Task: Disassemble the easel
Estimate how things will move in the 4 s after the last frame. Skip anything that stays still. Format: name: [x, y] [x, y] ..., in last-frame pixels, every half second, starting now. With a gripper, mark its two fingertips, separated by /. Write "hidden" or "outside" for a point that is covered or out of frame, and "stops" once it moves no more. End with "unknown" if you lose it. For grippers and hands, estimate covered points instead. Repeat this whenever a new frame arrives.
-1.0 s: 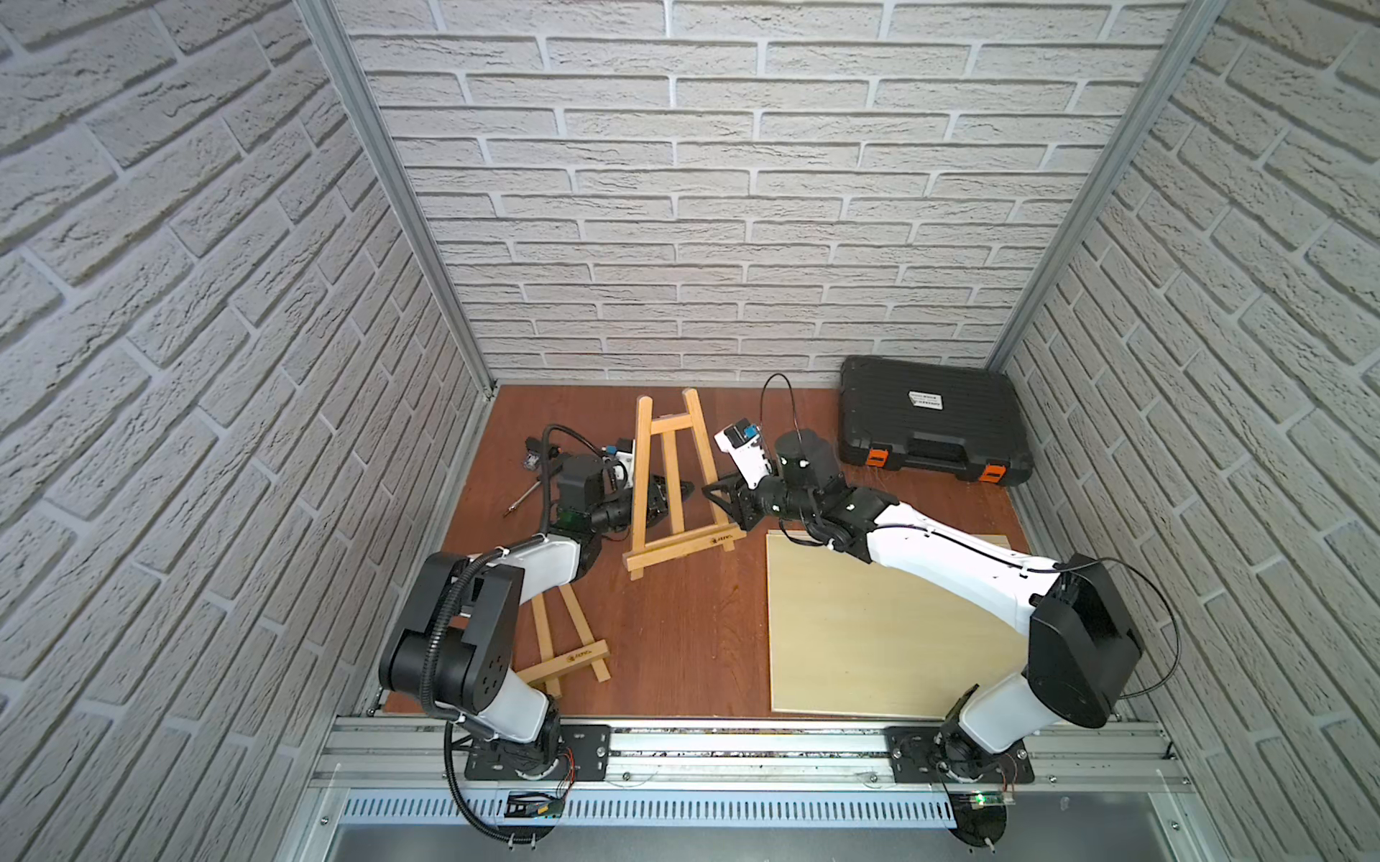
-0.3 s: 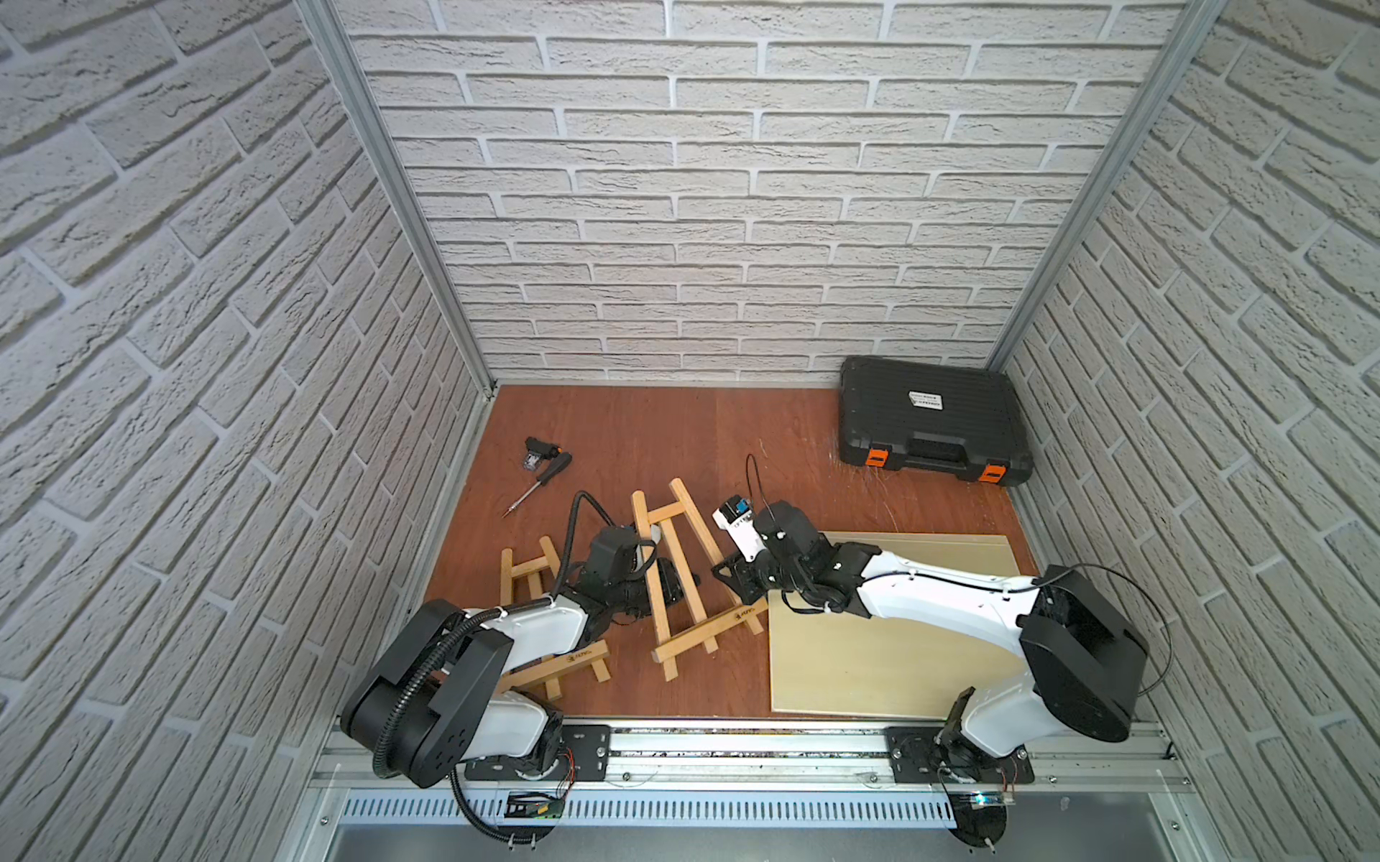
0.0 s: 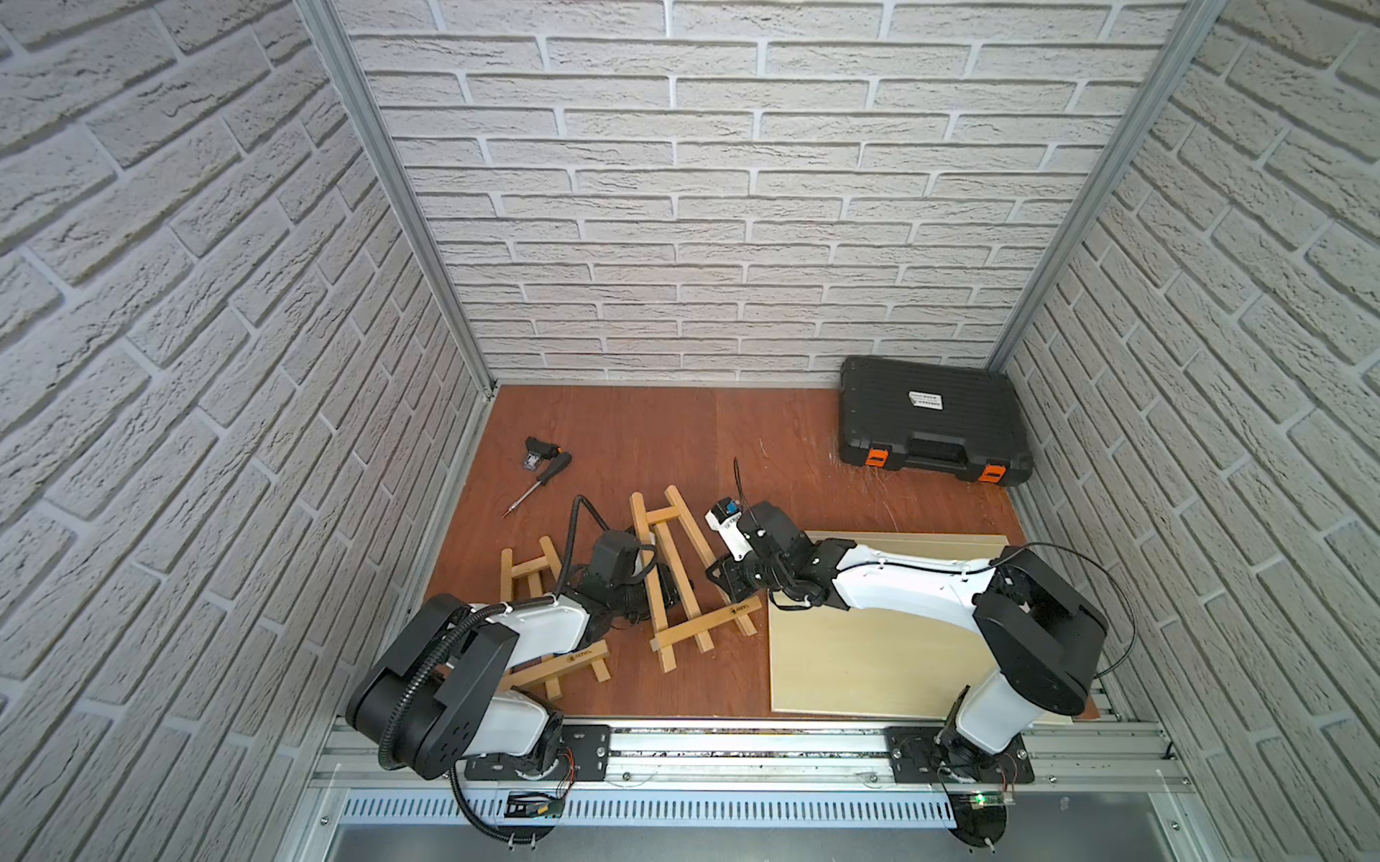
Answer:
robot's left gripper: [685, 592]/[693, 587] [645, 607]/[658, 600] [615, 603]/[632, 594] [610, 579]/[632, 569] [609, 566]/[636, 556] [566, 539]/[613, 527] [514, 525]/[564, 512] [505, 518]/[550, 507] [531, 507]/[574, 504]
robot's right gripper: [706, 575]/[714, 570] [689, 583]/[696, 578] [703, 589]/[711, 584] [709, 590]/[718, 586] [705, 587]/[718, 581] [715, 544]/[745, 527] [829, 503]/[870, 491] [861, 509]/[904, 503] [865, 509]/[908, 504]

